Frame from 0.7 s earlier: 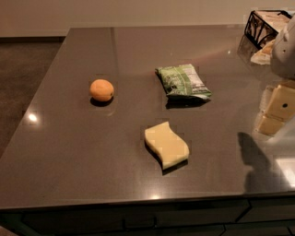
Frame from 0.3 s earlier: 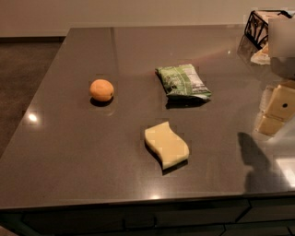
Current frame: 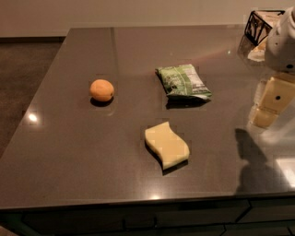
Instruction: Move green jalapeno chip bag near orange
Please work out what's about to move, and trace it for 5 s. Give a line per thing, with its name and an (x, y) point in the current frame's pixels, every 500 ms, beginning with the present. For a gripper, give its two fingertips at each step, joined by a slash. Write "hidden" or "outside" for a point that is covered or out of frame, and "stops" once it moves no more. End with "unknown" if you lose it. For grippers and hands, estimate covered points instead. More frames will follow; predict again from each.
green jalapeno chip bag: (183, 83) (183, 83) (183, 83) (183, 83) (182, 81) (180, 79) (177, 77) (172, 77) (162, 79) (151, 82) (143, 83)
robot gripper: (254, 130)/(250, 57) (223, 106)/(235, 54) (205, 93)/(222, 54) (192, 98)/(208, 62) (185, 99)/(199, 65) (181, 96)/(193, 68) (179, 91)/(185, 75) (174, 88)/(178, 80) (164, 90)/(168, 82) (153, 92)/(157, 83) (147, 93)/(150, 84)

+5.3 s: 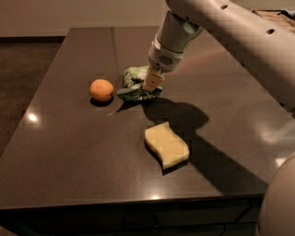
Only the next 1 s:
robot gripper: (144, 94)/(147, 85) (142, 95)/(146, 83) (142, 100)/(147, 77)

